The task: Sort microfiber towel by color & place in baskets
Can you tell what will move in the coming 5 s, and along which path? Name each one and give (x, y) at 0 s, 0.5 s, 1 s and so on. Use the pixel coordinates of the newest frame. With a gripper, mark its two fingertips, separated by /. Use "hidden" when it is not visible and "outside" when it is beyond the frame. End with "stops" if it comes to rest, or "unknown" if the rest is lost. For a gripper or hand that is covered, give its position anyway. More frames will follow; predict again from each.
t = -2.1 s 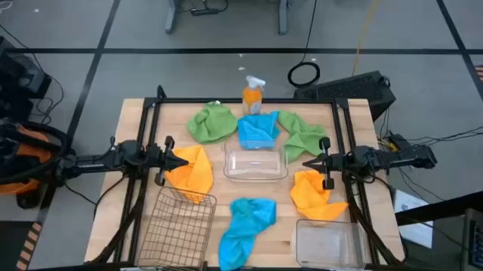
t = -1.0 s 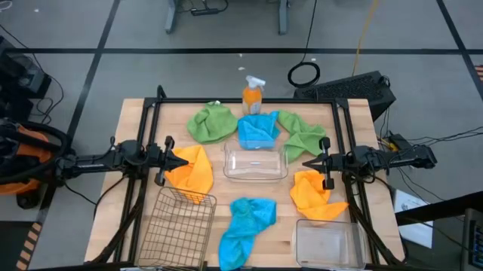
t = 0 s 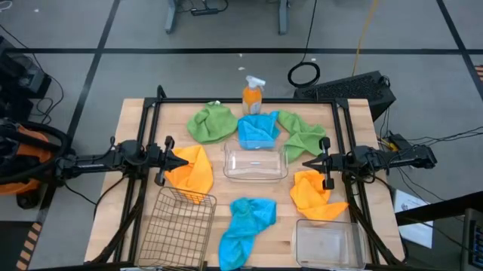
robot's left gripper: (188, 163)/(188, 164) (188, 163)/(188, 164) (188, 163)/(188, 163) (188, 163)/(188, 164) (188, 163)/(188, 163) (188, 163)/(188, 164) (188, 163)/(188, 164) (188, 163)/(188, 163) (188, 160)/(188, 160) (182, 154)/(182, 154) (164, 125)/(165, 127)
robot's right gripper: (302, 164)/(302, 164) (302, 164)/(302, 164) (302, 164)/(302, 164) (302, 163)/(302, 163) (302, 163)/(302, 163) (303, 161)/(303, 161) (317, 150)/(317, 150) (319, 138)/(319, 138) (306, 140)/(306, 140) (293, 147)/(293, 147) (286, 153)/(286, 153)

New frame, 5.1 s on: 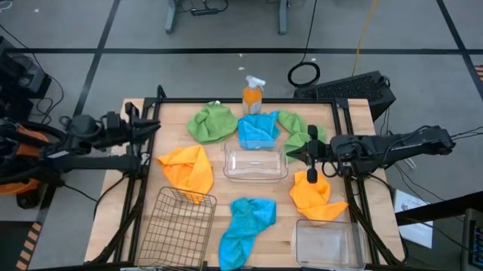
green microfiber towel: (301, 135) (301, 135) (301, 135) (301, 135) (301, 135) (301, 135) (301, 135) (301, 136) (300, 136) (292, 130) (285, 125)
robot's left gripper: (163, 121)/(164, 125) (191, 132)/(191, 136) (199, 140)/(199, 140) (202, 145)/(202, 145) (208, 152)/(208, 152) (212, 154)/(212, 155) (216, 156)/(216, 156) (218, 157)/(218, 157) (218, 157)/(218, 157) (218, 157)/(218, 157) (223, 155)/(223, 155)
robot's right gripper: (286, 155)/(286, 155) (284, 157)/(284, 157) (290, 154)/(290, 154) (302, 141)/(302, 141) (301, 139)/(303, 136) (297, 139)/(302, 130) (298, 145)/(304, 135) (301, 140)/(307, 131) (303, 145)/(308, 137) (307, 138)/(307, 138) (302, 129)/(302, 128)

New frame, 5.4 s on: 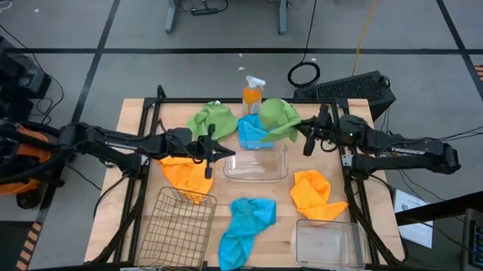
green microfiber towel: (279, 120) (259, 122) (251, 132) (244, 140) (244, 148) (247, 153) (245, 159) (244, 163) (243, 166) (242, 169) (244, 170)
robot's left gripper: (236, 153)/(236, 153) (241, 158)/(240, 170) (238, 149)/(240, 166) (239, 135)/(247, 156) (244, 141)/(248, 160) (248, 152)/(248, 153) (245, 160)/(245, 160) (244, 162)/(244, 163) (243, 167)/(242, 168) (242, 171)/(241, 172) (243, 168)/(241, 173)
robot's right gripper: (290, 122)/(291, 122) (272, 127)/(272, 127) (261, 136)/(261, 135) (255, 144)/(255, 143) (252, 151)/(252, 151) (252, 158)/(252, 153) (263, 165)/(264, 148) (258, 185)/(259, 165) (239, 178)/(241, 163) (240, 174)/(242, 162) (242, 170)/(242, 168)

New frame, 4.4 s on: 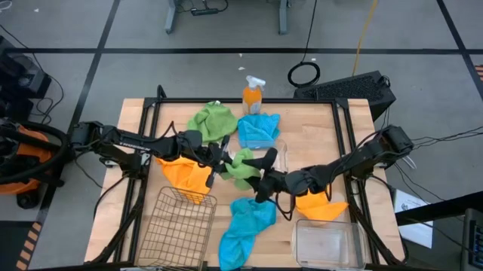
robot's left gripper: (242, 170)/(241, 171) (242, 170)/(241, 172) (240, 162)/(236, 179) (233, 162)/(229, 180) (245, 172)/(240, 189) (248, 161)/(246, 178) (249, 167)/(247, 180) (256, 172)/(256, 174) (255, 170)/(255, 171) (250, 164)/(250, 165) (249, 160)/(249, 162)
robot's right gripper: (240, 173)/(243, 160) (241, 171)/(241, 168) (248, 170)/(248, 167) (253, 187)/(252, 184) (249, 177)/(248, 175) (247, 168)/(247, 165) (246, 168)/(246, 164) (244, 167)/(245, 162) (252, 174)/(256, 159) (262, 179)/(265, 162) (256, 174)/(261, 157)

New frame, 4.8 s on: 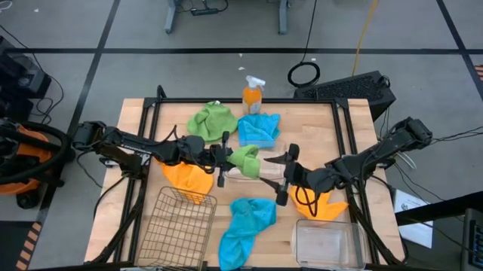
robot's left gripper: (249, 161)/(249, 163) (249, 160)/(249, 162) (249, 164)/(249, 166) (249, 161)/(245, 180) (235, 158)/(233, 178) (222, 147)/(223, 167) (232, 152)/(233, 174) (246, 153)/(247, 175) (249, 151)/(251, 173) (251, 167)/(251, 173) (251, 162)/(250, 179)
robot's right gripper: (258, 177)/(263, 161) (252, 172)/(257, 153) (242, 171)/(245, 158) (246, 166)/(247, 165) (253, 166)/(253, 166) (254, 165)/(254, 165) (253, 162)/(253, 162) (252, 161)/(252, 160) (250, 162)/(250, 162) stops

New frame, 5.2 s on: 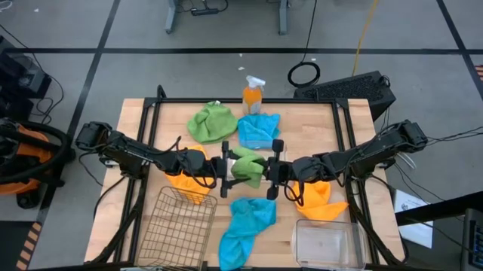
green microfiber towel: (248, 166) (248, 167) (247, 164) (239, 158) (243, 159) (244, 157) (241, 160) (245, 160) (245, 161) stops
robot's left gripper: (251, 162)/(250, 179) (251, 169)/(251, 170) (250, 163)/(250, 164) (239, 158)/(239, 159) (245, 155)/(246, 157) (245, 151)/(247, 159) (242, 152)/(243, 163) (241, 152)/(243, 162) (234, 150)/(235, 160) (241, 149)/(242, 160) (239, 151)/(240, 162)
robot's right gripper: (249, 165)/(249, 165) (249, 168)/(249, 163) (258, 177)/(260, 161) (273, 175)/(275, 160) (271, 173)/(274, 159) (271, 173)/(273, 159) (270, 173)/(273, 159) (248, 159)/(251, 151) (249, 159)/(249, 158) (247, 161)/(248, 157) (250, 162)/(252, 152)

